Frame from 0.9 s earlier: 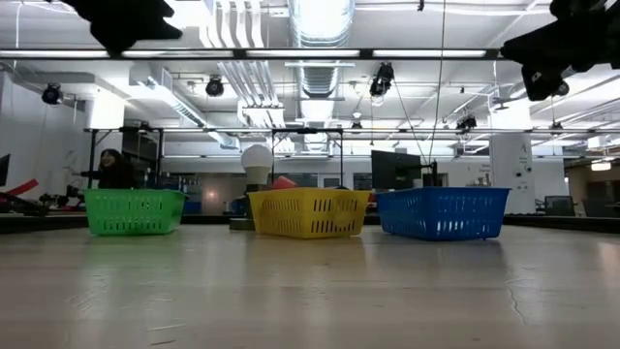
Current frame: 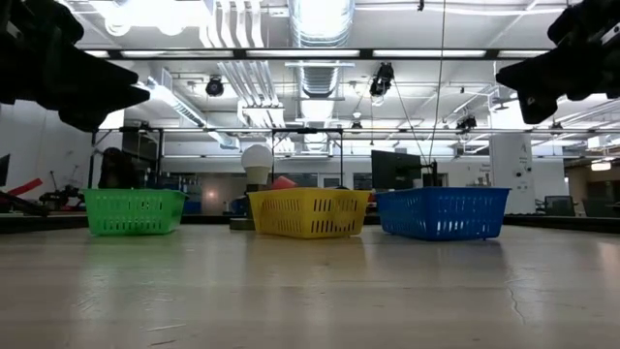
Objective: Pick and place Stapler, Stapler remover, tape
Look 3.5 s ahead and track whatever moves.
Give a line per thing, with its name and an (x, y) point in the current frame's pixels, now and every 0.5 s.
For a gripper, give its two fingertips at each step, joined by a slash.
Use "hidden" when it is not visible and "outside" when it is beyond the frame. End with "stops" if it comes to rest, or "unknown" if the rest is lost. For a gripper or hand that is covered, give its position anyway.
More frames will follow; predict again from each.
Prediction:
robot's left gripper: (145, 93)/(134, 76) (142, 108)/(130, 94) stops
robot's right gripper: (500, 75)/(498, 78) (500, 90)/(497, 92) stops

